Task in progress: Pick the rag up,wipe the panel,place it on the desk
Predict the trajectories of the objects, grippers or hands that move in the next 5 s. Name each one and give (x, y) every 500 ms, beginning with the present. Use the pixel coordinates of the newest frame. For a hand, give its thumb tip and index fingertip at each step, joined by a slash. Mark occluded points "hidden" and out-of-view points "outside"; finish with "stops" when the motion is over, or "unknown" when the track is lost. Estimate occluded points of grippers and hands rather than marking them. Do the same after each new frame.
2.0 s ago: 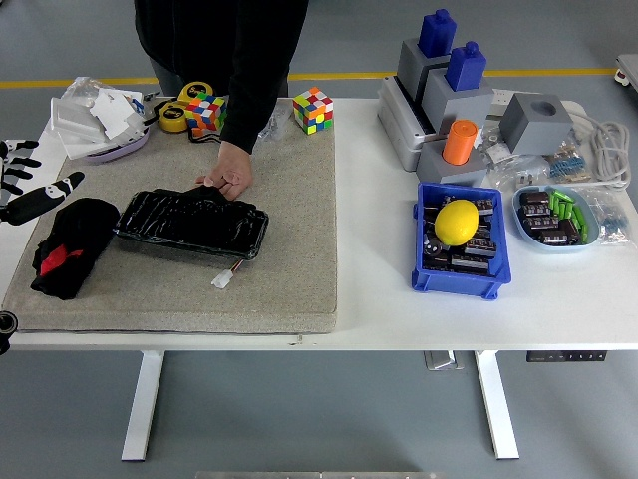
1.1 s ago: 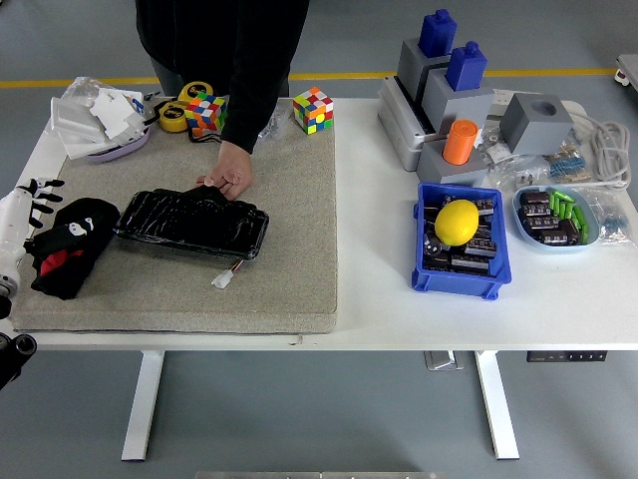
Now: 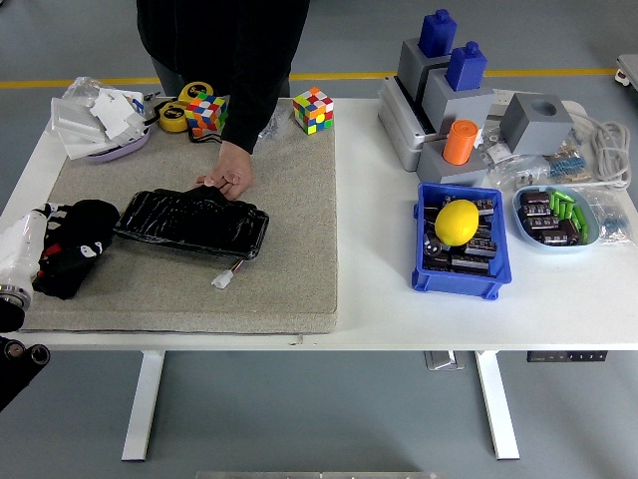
left robot hand: (110, 242)/(77, 209) (109, 242)/(78, 209) (103, 246)/(78, 213) (104, 244)/(78, 213) (100, 239)/(78, 211) (95, 236)/(76, 208) (91, 232)/(73, 204) (88, 230)/(70, 202) (90, 232)/(69, 204) (100, 234)/(71, 204) (97, 216)/(61, 193)
left hand of person in white: outside outside outside outside outside outside outside (496, 8)/(500, 18) (506, 18)/(509, 29) (509, 27)/(512, 37) (509, 29)/(512, 38)
right hand of person in white: outside outside outside outside outside outside (326, 9)/(321, 17) (343, 4)/(339, 10) outside outside outside

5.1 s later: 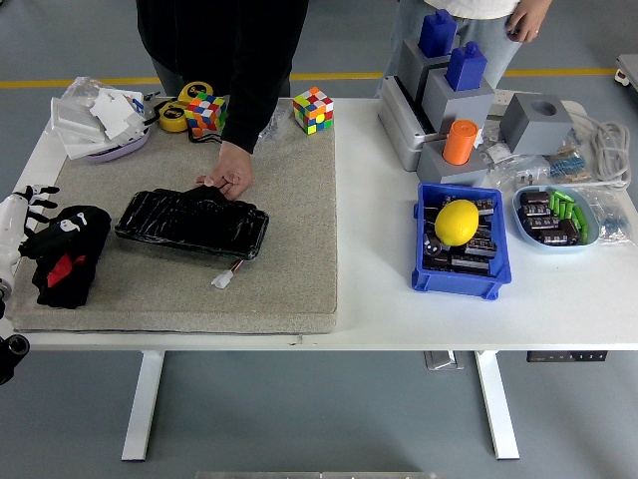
left robot hand: (96, 212)/(59, 190) (100, 216)/(66, 199) (104, 218)/(67, 199) (106, 225)/(68, 204) (105, 242)/(66, 208) (104, 252)/(67, 208) (105, 237)/(67, 199) (97, 204)/(56, 177) (75, 170)/(32, 152) (66, 173)/(21, 158) (72, 180)/(28, 165)
right hand of person in black: outside outside outside (140, 36)/(133, 38) outside outside outside outside (7, 112)/(20, 133) (15, 123)/(27, 138) (98, 61)/(101, 68)
left hand of person in white: (508, 29)/(511, 38) (473, 24)/(480, 35) (354, 6)/(361, 9) outside (133, 1)/(136, 4) (69, 20)/(78, 26) (36, 32)/(34, 45) (46, 42)/(34, 62) outside outside outside
right hand of person in white: outside outside outside outside (50, 6)/(46, 18) outside outside outside (27, 246)/(29, 280) (29, 234)/(32, 271) outside

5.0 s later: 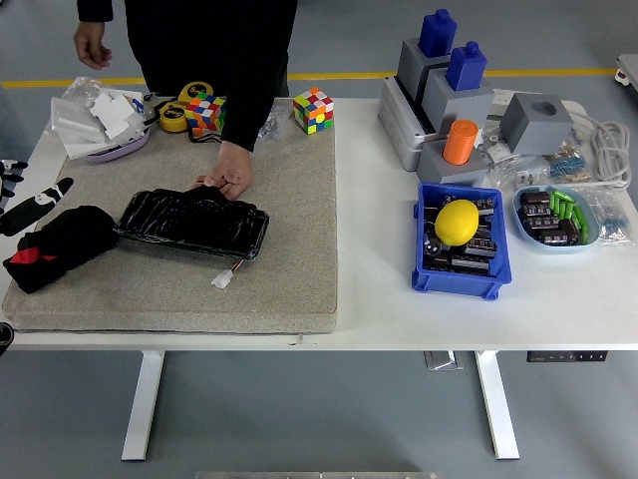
black rag with red patch: (62, 246) (62, 246) (62, 246) (62, 246) (62, 245) (62, 245) (63, 250) (63, 254) (56, 251) (49, 229) (65, 219)
left robot hand: (72, 180)/(28, 165) (84, 206)/(42, 184) (92, 224)/(52, 196) (99, 236)/(60, 207) (104, 245)/(64, 212) (98, 257)/(61, 214) (89, 258)/(60, 222) (86, 250)/(60, 224) (78, 244)/(52, 219) (70, 221)/(43, 194) (87, 210)/(59, 183)

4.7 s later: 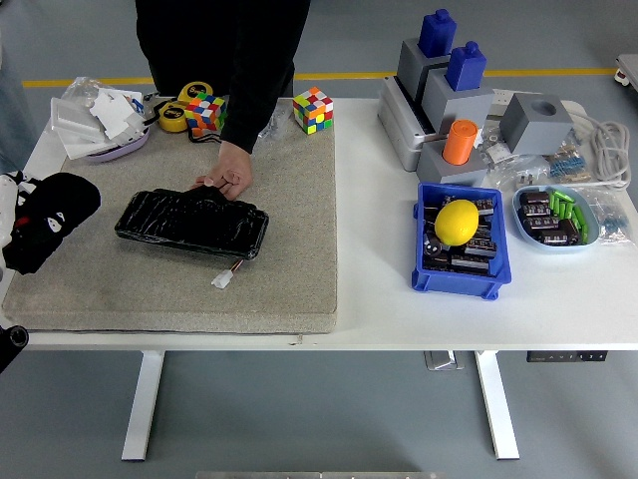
black rag with red patch: (49, 219) (76, 219) (92, 219) (112, 216) (145, 217) (185, 221) (214, 230) (218, 233) (210, 231) (189, 225) (166, 221)
left robot hand: (71, 211)/(43, 183) (99, 210)/(69, 183) (116, 210)/(86, 183) (137, 209)/(109, 180) (171, 212)/(145, 180) (213, 218)/(192, 182) (242, 231)/(225, 191) (245, 235)/(230, 195) (235, 231)/(219, 193) (214, 224)/(195, 188) (190, 218)/(168, 184)

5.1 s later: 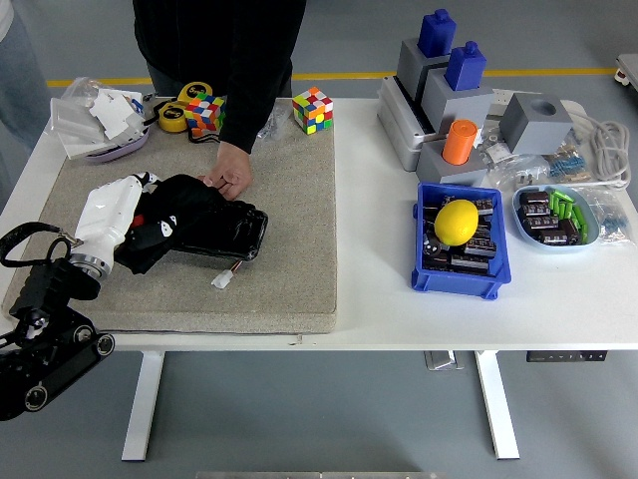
black rag with red patch: (161, 221) (138, 218) (121, 216) (134, 218) (174, 224) (205, 232) (210, 234) (186, 229) (153, 229) (123, 224) (104, 220)
left robot hand: (185, 217)/(162, 184) (161, 212)/(136, 181) (142, 210)/(116, 179) (157, 212)/(131, 181) (197, 221)/(176, 188) (229, 232)/(214, 194) (235, 234)/(222, 196) (209, 230)/(192, 193) (175, 227)/(153, 193) (145, 218)/(122, 186) (126, 213)/(101, 182)

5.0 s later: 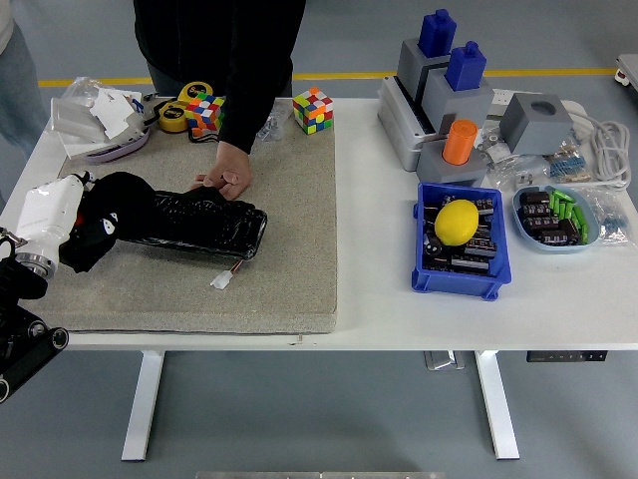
black rag with red patch: (104, 220) (117, 221) (167, 224) (195, 231) (219, 230) (214, 230) (185, 226) (148, 223) (108, 223) (68, 222) (46, 227)
left robot hand: (126, 213)/(101, 182) (138, 214)/(113, 183) (191, 221)/(171, 187) (218, 230)/(201, 194) (241, 230)/(227, 193) (236, 230)/(222, 193) (207, 224)/(190, 189) (169, 219)/(148, 185) (129, 216)/(104, 184) (89, 214)/(61, 183) (66, 217)/(36, 189)

